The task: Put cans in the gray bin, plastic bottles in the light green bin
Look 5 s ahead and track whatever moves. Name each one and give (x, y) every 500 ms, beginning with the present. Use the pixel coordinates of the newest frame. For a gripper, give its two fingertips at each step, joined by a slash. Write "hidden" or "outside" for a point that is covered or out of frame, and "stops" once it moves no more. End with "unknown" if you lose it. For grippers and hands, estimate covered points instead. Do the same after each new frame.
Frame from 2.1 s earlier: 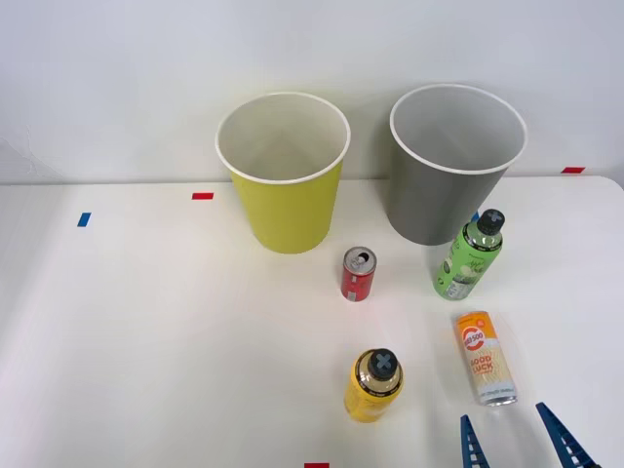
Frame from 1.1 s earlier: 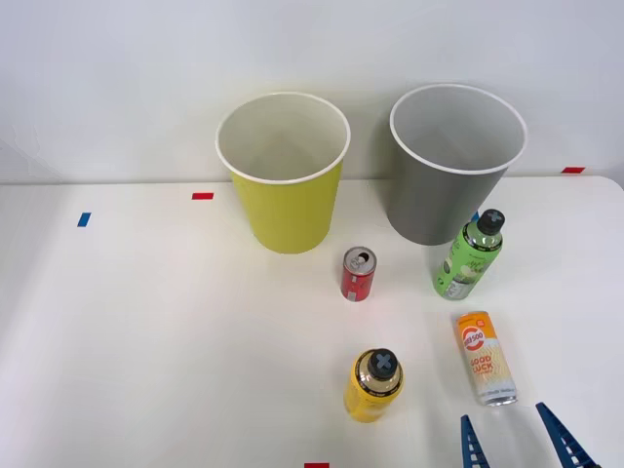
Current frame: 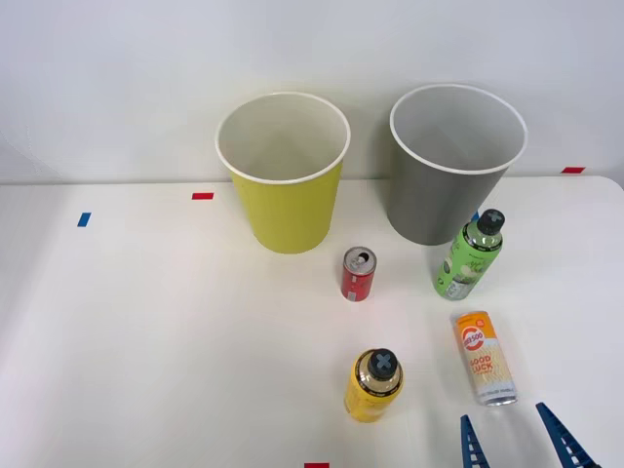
robot's right gripper: (469, 421)/(538, 409) (469, 421)/(538, 409) (469, 421)/(538, 409) (469, 421)/(538, 409) (478, 417)/(546, 407) (499, 399)/(565, 379) (486, 354)/(552, 340) (485, 345)/(546, 337) (483, 352)/(547, 347) (481, 347)/(555, 346) (477, 363)/(547, 352)

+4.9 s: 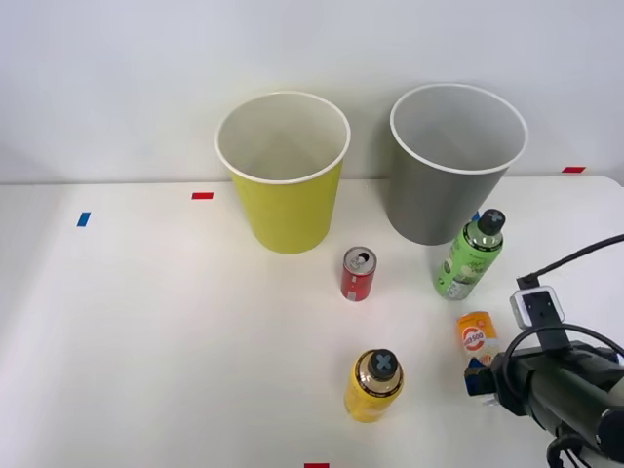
orange and white drink can: (487, 358) (488, 358) (489, 358) (487, 358) (491, 359) (504, 365) (517, 368) (511, 340) (494, 297) (484, 225) (478, 143)
robot's right gripper: (477, 363)/(549, 351) (466, 352)/(534, 346) (465, 342)/(531, 338) (462, 340)/(527, 336) (469, 346)/(533, 341) (490, 345)/(515, 342) (505, 348)/(506, 348) (499, 328)/(500, 328) (488, 275)/(490, 275) (457, 202)/(458, 202) (451, 102)/(453, 102)

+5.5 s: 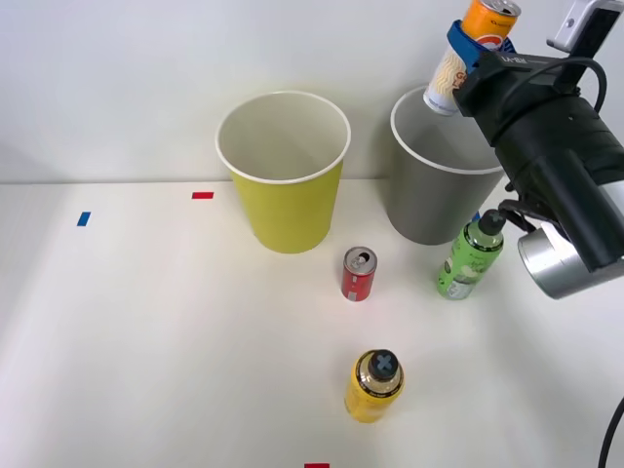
robot's right gripper: (469, 24)/(471, 24) (474, 25)/(475, 25) (455, 31)/(483, 30) (430, 32)/(494, 28) (466, 33)/(536, 23) (561, 88)/outside (587, 191)/outside (565, 253)/outside (550, 282)/(616, 297) (535, 306)/(602, 317) (499, 332)/(575, 327)

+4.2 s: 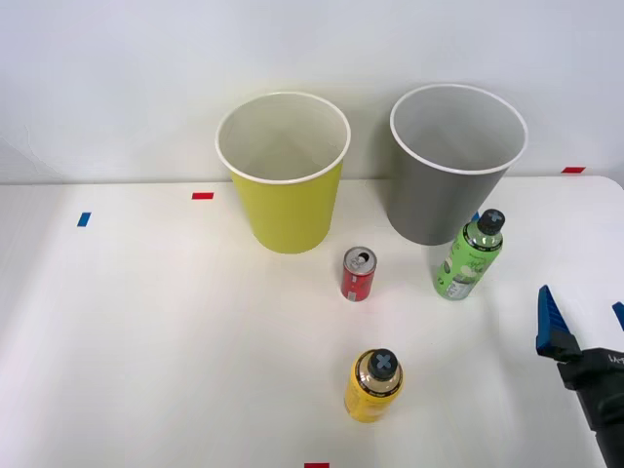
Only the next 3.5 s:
robot's right gripper: (549, 291)/(616, 307) (527, 313)/(600, 317) (481, 348)/(558, 338) (459, 385)/(536, 369) (462, 400)/(541, 382) (474, 413)/(555, 399) stops

